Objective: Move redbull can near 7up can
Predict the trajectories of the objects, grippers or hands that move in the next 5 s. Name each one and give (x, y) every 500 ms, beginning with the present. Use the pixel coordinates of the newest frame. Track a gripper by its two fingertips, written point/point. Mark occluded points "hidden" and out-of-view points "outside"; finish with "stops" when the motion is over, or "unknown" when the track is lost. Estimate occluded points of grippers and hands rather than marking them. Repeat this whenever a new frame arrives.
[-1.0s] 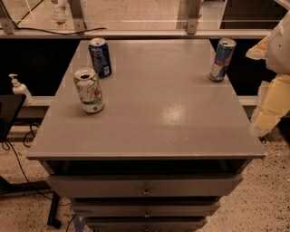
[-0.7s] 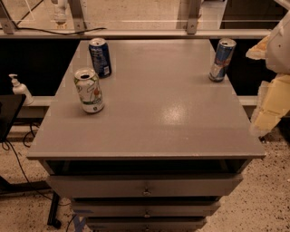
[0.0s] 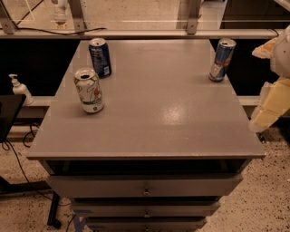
blue and silver Red Bull can: (222, 60) (222, 60) (222, 60) (222, 60) (222, 60) (221, 60) (219, 60) (215, 56) (209, 44) (206, 44) (200, 46)
robot gripper: (253, 128)/(253, 53) (248, 111)/(261, 46) (240, 92)/(266, 39) (234, 82)/(265, 41) (222, 76)/(253, 44) (213, 72)/(239, 47) (212, 67)/(226, 52) (209, 59)/(215, 50) (202, 47)/(209, 37) (200, 47)/(207, 36) (193, 49)/(201, 38)

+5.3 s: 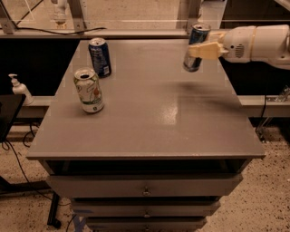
blue and silver Red Bull can: (196, 48) (168, 51) (146, 59) (137, 68) (129, 76) (125, 81) (121, 87) (119, 89) stops
robot gripper: (189, 51)/(198, 39) (160, 54)/(169, 44) (138, 63)/(148, 51) (128, 72)/(138, 59) (121, 82)/(128, 68) (117, 87)/(124, 72) (114, 93)/(121, 77) (112, 95)/(117, 80) (111, 96)/(116, 81) (111, 98)/(118, 79) (109, 106)/(121, 72)

